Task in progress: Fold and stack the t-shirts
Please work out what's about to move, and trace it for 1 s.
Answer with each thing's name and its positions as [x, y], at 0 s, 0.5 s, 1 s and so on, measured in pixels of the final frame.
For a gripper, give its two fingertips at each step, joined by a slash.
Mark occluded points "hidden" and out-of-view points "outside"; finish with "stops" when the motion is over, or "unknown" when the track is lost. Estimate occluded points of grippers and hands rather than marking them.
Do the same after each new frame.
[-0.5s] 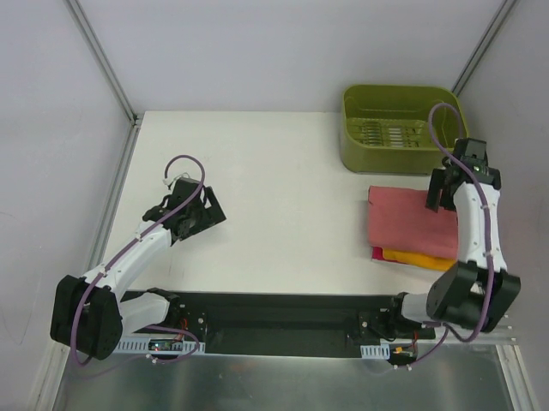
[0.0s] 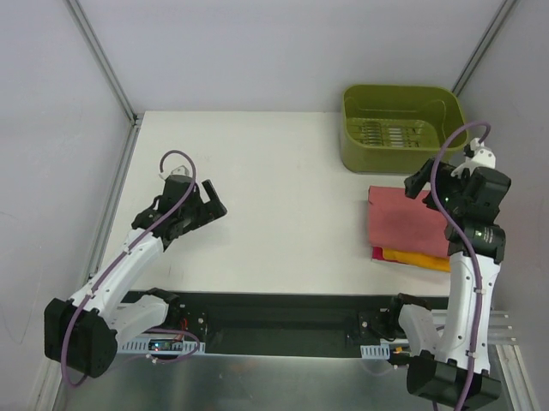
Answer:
robot's right gripper: [407, 180]/[438, 190] [372, 213]/[396, 220] [324, 224]/[344, 222]

